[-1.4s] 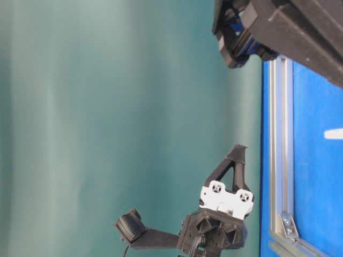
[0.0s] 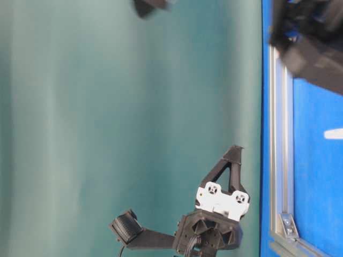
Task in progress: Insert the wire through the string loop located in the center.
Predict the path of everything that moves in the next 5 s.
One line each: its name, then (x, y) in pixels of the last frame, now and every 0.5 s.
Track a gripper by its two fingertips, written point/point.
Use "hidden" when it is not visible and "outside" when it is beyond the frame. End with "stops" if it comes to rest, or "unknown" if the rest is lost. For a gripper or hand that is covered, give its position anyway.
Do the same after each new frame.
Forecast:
left gripper: (236, 145)/(242, 147) (237, 146)/(244, 149) (238, 148)/(245, 150) (240, 149)/(246, 152) (240, 149)/(246, 152) (240, 149)/(246, 152) (239, 150)/(246, 152) (239, 152)/(246, 155) stops

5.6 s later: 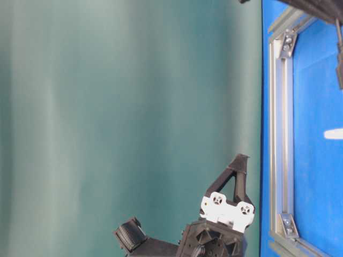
black USB wire: (340, 60) (338, 73) (337, 73) (336, 74) (336, 74) (336, 76) (338, 88) (342, 143) (342, 181) stops
left gripper: (241, 154)/(248, 156) (241, 154)/(248, 156) (241, 154)/(248, 156) (241, 154)/(248, 156) (241, 154)/(248, 156) (241, 154)/(248, 156) (241, 154)/(248, 156) (241, 154)/(248, 156) (241, 154)/(248, 156) (245, 156)/(253, 159) (271, 161)/(280, 166)
right gripper: (334, 21)/(341, 22) (330, 30)/(338, 32) (329, 31)/(337, 33) (328, 32)/(336, 33) (327, 33)/(335, 34) (328, 34)/(336, 36) (331, 44)/(339, 46) (342, 92)/(342, 95) (337, 127)/(342, 129) stops

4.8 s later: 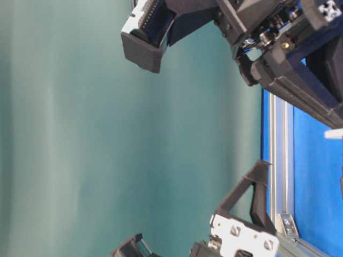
left gripper: (260, 160)/(269, 163) (286, 163)/(298, 169) (303, 171)/(317, 178) (305, 171)/(324, 181) (304, 170)/(331, 184) (327, 165)/(339, 182) (342, 161)/(342, 180) (342, 161)/(342, 179) (342, 160)/(342, 177) (342, 161)/(342, 171) (342, 162)/(342, 168)
right gripper: (337, 127)/(342, 129) (337, 127)/(342, 129) (337, 127)/(342, 129) (337, 127)/(342, 129) (337, 127)/(342, 129) (337, 127)/(342, 129) (337, 127)/(342, 129) (337, 127)/(342, 129) (337, 127)/(342, 129) (338, 127)/(342, 128) (337, 129)/(342, 121)

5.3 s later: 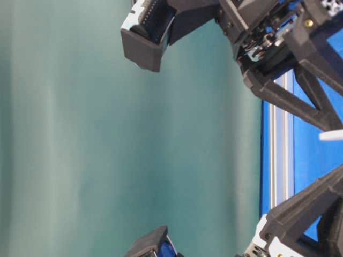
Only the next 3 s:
left gripper: (342, 162)/(342, 168) (342, 213)/(342, 219) outside outside outside outside outside
right gripper: (337, 131)/(342, 115) (335, 123)/(342, 103) (335, 121)/(342, 101) (335, 119)/(342, 99) (313, 117)/(328, 97) (284, 114)/(308, 95) (256, 111)/(289, 93)

